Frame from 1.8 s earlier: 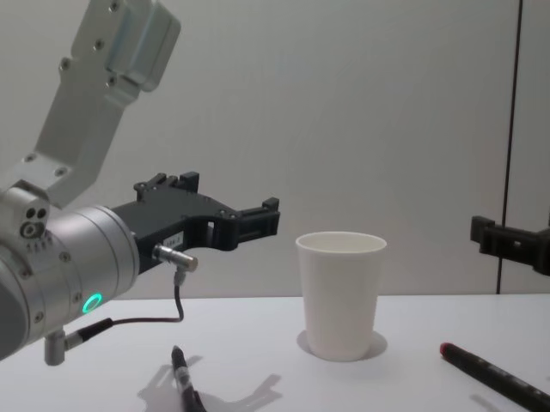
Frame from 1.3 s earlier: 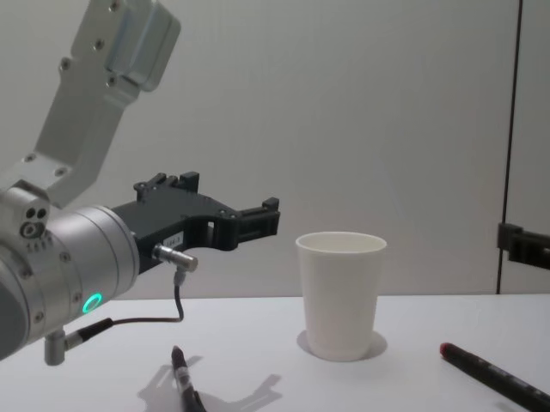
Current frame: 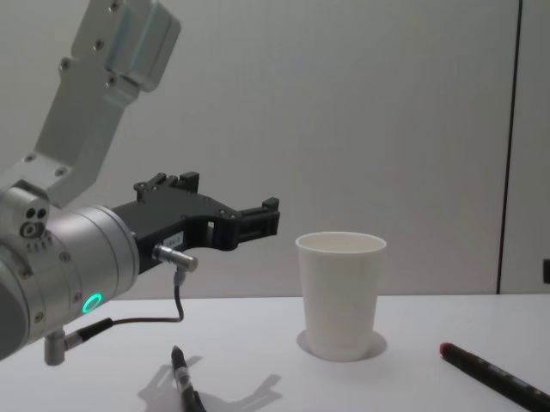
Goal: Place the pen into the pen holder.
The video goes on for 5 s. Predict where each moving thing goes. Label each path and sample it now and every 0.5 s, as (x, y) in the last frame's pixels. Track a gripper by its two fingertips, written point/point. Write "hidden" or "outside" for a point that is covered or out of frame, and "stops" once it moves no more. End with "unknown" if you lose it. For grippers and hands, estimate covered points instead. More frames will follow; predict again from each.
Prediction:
right gripper: (548, 271)/(548, 265) (522, 293)/(548, 287) (507, 322)/(548, 316) (493, 347)/(548, 340) (478, 364)/(548, 355) (467, 374)/(545, 363) (462, 376)/(535, 365) (457, 379)/(526, 367) (455, 380)/(517, 369) (460, 376)/(508, 368) (470, 372)/(499, 365)

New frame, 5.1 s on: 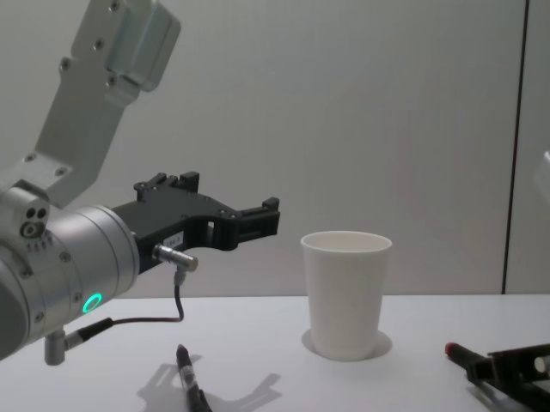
black marker with red ends: (504, 380) (505, 380) (506, 380) (504, 373) (496, 346) (482, 286) (464, 208) (435, 140) (389, 130) (348, 127) (332, 148)
right gripper: (472, 371)/(498, 365) (474, 368)/(495, 363) (475, 367)/(494, 362) (473, 360)/(491, 355) (462, 329)/(480, 323) (445, 263)/(464, 258) (428, 184)/(448, 179) (401, 116)/(421, 110) (357, 107)/(376, 100) (319, 104)/(337, 96) (304, 125)/(322, 118)

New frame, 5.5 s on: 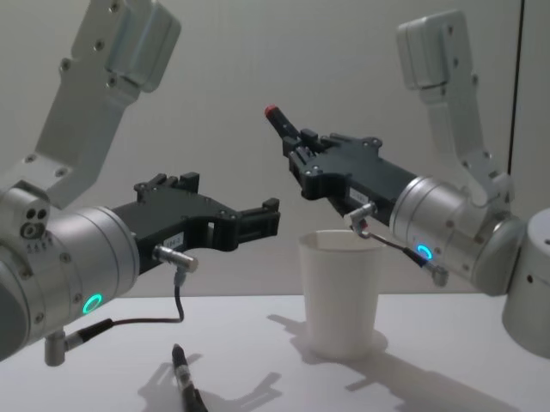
black marker with red ends: (316, 168) (314, 212) (320, 251) (328, 272) (335, 273) stops
right gripper: (289, 147)/(306, 140) (283, 159)/(305, 149) (274, 169)/(310, 153) (263, 175)/(320, 149) (275, 152)/(337, 131) (320, 129)/(388, 113) (356, 136)/(426, 121) (396, 161)/(468, 147) (442, 197)/(518, 185) (471, 222)/(547, 210) (475, 227)/(548, 215)

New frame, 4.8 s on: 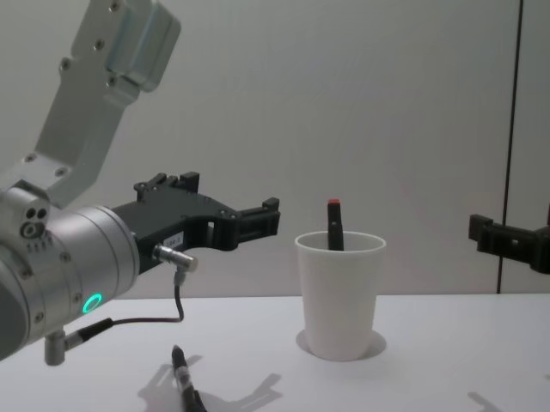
left gripper: (192, 183)/(273, 210) (188, 185)/(269, 213) (157, 194)/(240, 219) (135, 206)/(222, 229) (132, 230)/(222, 251) (136, 267)/(225, 282) (142, 304)/(228, 314) (145, 331)/(232, 340) (147, 348)/(235, 357) (150, 356)/(236, 364) (158, 360)/(243, 368)

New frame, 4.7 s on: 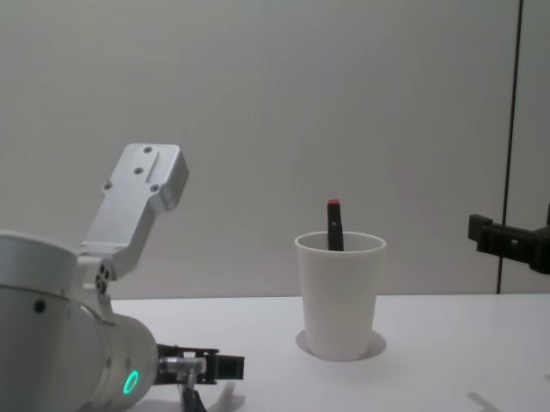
black ballpoint pen with silver tip: (187, 385) (187, 385) (187, 385) (190, 386) (192, 387) (191, 387) (191, 386) (192, 380) (178, 356) (165, 331) (155, 291)
left gripper: (151, 360)/(237, 367) (162, 360)/(247, 369) (158, 367)/(242, 373) (156, 368)/(237, 373) (155, 370)/(232, 373) (163, 370)/(228, 374) (179, 372)/(223, 377) (189, 368)/(208, 371) (179, 343)/(197, 346) (169, 319)/(187, 321) (157, 279)/(174, 281)

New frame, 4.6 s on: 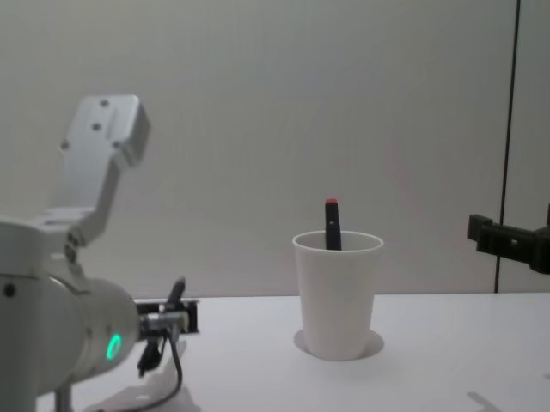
black ballpoint pen with silver tip: (162, 326) (153, 282) (145, 237) (163, 205) (221, 193) (296, 203) (344, 214) (377, 210) (397, 207) (415, 206) (420, 206)
left gripper: (167, 314)/(185, 316) (155, 270)/(172, 272) (144, 226)/(159, 229) (159, 194)/(174, 197) (216, 180)/(232, 184) (288, 191)/(306, 195) (335, 201)/(354, 208) (367, 199)/(386, 206) (387, 197)/(407, 204) (406, 196)/(425, 203) (411, 196)/(431, 203)
right gripper: (475, 227)/(548, 215) (475, 227)/(548, 215) (475, 227)/(548, 215) (475, 227)/(548, 215) (475, 227)/(548, 215) (475, 227)/(548, 215) (475, 227)/(548, 215) (475, 227)/(548, 215) (475, 227)/(548, 215) (475, 227)/(548, 215) (486, 219)/(548, 209)

